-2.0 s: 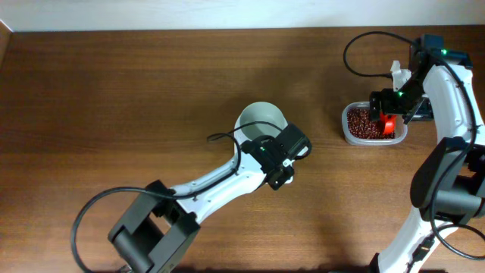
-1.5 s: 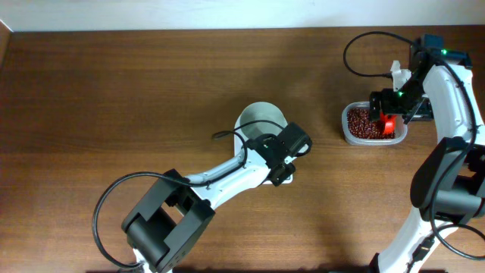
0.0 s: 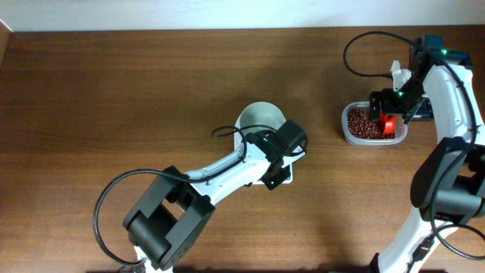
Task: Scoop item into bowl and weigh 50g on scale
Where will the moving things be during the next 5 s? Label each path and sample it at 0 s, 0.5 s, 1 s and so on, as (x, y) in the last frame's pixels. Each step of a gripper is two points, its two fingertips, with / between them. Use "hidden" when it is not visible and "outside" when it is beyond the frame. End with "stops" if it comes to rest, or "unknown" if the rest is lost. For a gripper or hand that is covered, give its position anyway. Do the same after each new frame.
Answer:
robot's left gripper: (271, 172)/(271, 172) (271, 170)/(271, 170) (270, 169)/(270, 169) (269, 168)/(269, 168) (269, 169)/(269, 169) (270, 168)/(270, 168) (274, 145)/(274, 145) (263, 143)/(263, 143) (210, 74)/(210, 74) (157, 90)/(157, 90) (162, 110)/(162, 110)

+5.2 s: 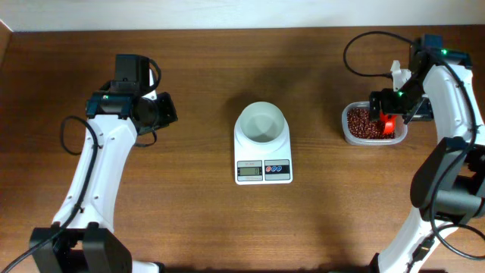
robot's right gripper: (371, 118)/(405, 119) (371, 115)/(406, 116) (372, 114)/(408, 116) (384, 118)/(397, 118) (385, 118)/(395, 119) (383, 120)/(393, 120) (384, 119)/(393, 120) (385, 121)/(390, 121) (385, 118)/(392, 119) (387, 118)/(387, 118) (386, 117)/(386, 117)

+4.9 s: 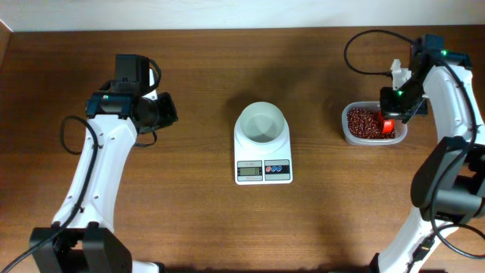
robot's left gripper: (163, 117)/(168, 116) (163, 117)/(168, 115) (163, 117)/(169, 115) (162, 118)/(169, 115) (162, 118)/(169, 115) (161, 118)/(170, 115) (161, 118)/(171, 115) (159, 119)/(172, 114) (148, 122)/(184, 110) stops
robot's right gripper: (386, 117)/(386, 117) (384, 119)/(384, 119) (379, 119)/(379, 119) (383, 123)/(383, 123) (384, 123)/(384, 123) (398, 124)/(399, 124) (403, 124)/(403, 124) (402, 122)/(402, 122) (402, 122)/(402, 122) (402, 121)/(402, 121) (411, 121)/(411, 121)

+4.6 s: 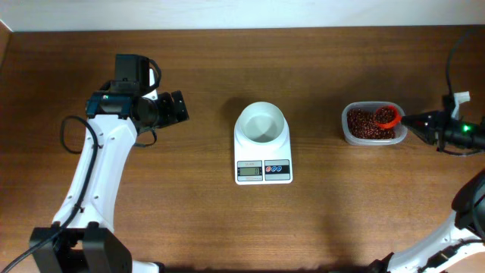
red measuring scoop: (389, 117) (384, 115) (379, 112) (358, 109) (324, 110) (298, 114) (281, 116) (268, 116) (271, 115) (272, 113) (273, 109)
robot's right gripper: (403, 120)/(403, 120) (410, 122)/(410, 122) (404, 119)/(404, 119) (371, 111)/(371, 111) (341, 110)/(341, 110) (307, 115)/(307, 116) (285, 119)/(285, 119) (284, 116)/(284, 116) (286, 114)/(286, 114) (287, 112)/(287, 112) (284, 107)/(285, 107)

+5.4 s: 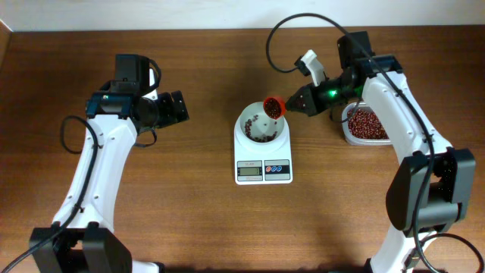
red measuring scoop: (276, 107) (270, 115) (268, 108) (262, 106) (266, 104) (285, 94) (330, 92) (392, 95) (398, 111) (384, 124) (372, 122)
robot's right gripper: (287, 106)/(287, 106) (278, 115)/(278, 115) (275, 108)/(276, 108) (270, 110)/(270, 110) (266, 113)/(266, 112) (273, 105)/(274, 105) (366, 89)/(366, 89) (407, 95)/(408, 95) (403, 108)/(403, 108) (387, 122)/(387, 122) (374, 121)/(375, 121)

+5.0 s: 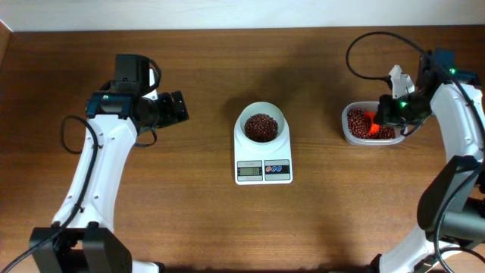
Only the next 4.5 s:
red measuring scoop: (372, 122) (374, 123) (376, 121) (380, 115) (375, 111) (372, 99) (369, 87) (339, 89) (295, 101) (276, 111)
robot's right gripper: (374, 121)/(375, 121) (375, 123)/(375, 123) (385, 118)/(385, 119) (390, 117)/(391, 117) (387, 112)/(387, 112) (385, 109)/(385, 109) (385, 93)/(385, 93) (357, 92)/(357, 92) (307, 105)/(307, 105) (288, 112)/(288, 112)

